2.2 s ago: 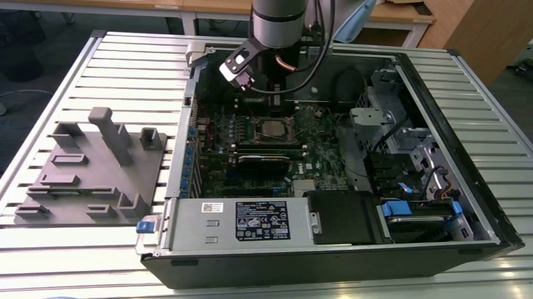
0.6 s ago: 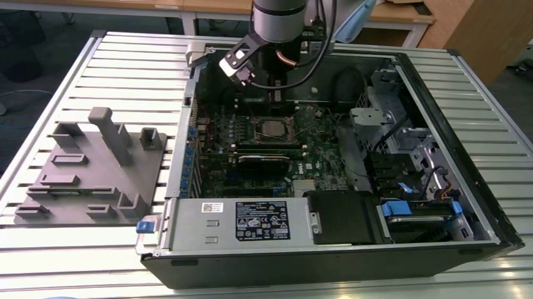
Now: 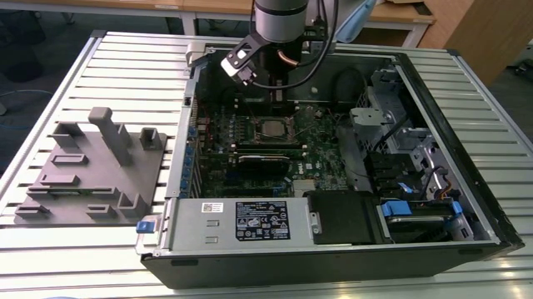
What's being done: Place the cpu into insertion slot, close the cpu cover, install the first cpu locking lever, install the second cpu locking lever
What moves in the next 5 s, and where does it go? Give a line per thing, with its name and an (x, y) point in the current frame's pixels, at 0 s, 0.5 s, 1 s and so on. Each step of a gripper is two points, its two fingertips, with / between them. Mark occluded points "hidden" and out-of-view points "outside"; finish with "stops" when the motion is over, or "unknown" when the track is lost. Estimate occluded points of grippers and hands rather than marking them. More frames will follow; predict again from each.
gripper: (276, 114)/(276, 114) (278, 114)/(278, 113) (281, 113)/(281, 113) (284, 113)/(284, 113) (285, 113)/(285, 113) (286, 113)/(285, 112) (286, 111)/(286, 111) (286, 111)/(286, 110) (289, 111)/(289, 110) (292, 111)/(292, 110) (296, 111)/(296, 110)

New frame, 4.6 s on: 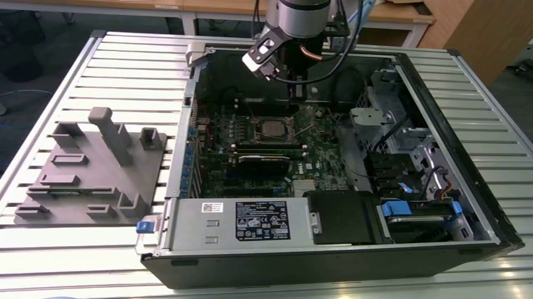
gripper: (293, 111)/(293, 110) (297, 111)/(297, 110) (300, 111)/(300, 110) (301, 110)/(301, 110) (301, 110)/(301, 110) (301, 110)/(301, 110) (300, 111)/(300, 110) (299, 111)/(299, 111) (300, 111)/(300, 111) (302, 111)/(302, 111) (305, 111)/(305, 111)

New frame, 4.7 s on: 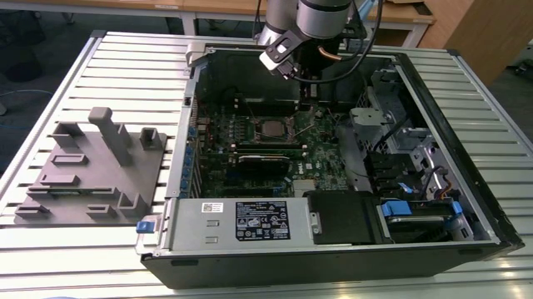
gripper: (303, 111)/(303, 111) (306, 111)/(306, 111) (310, 111)/(310, 111) (313, 111)/(313, 111) (316, 111)/(316, 111) (319, 111)/(319, 111) (321, 111)/(321, 111) (321, 111)/(321, 111) (321, 113)/(321, 113) stops

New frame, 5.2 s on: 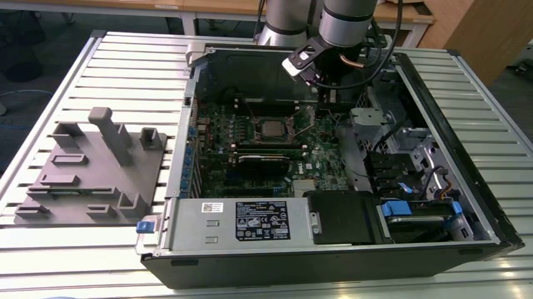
metal CPU socket cover: (302, 121) (302, 121) (302, 121) (302, 121) (302, 121) (301, 120) (299, 119) (296, 118) (295, 118) (293, 117) (290, 117)
gripper: (320, 116)/(320, 116) (320, 116)/(320, 116) (320, 116)/(320, 116) (320, 116)/(320, 116) (319, 116)/(319, 116) (316, 116)/(316, 116) (312, 116)/(312, 116) (309, 116)/(309, 116) (306, 116)/(306, 116) (302, 116)/(302, 116) (299, 116)/(299, 116)

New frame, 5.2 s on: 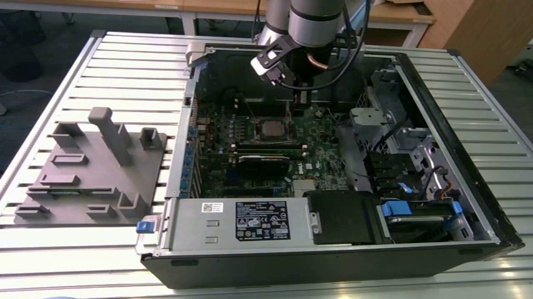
metal CPU socket cover: (289, 117) (276, 126) stops

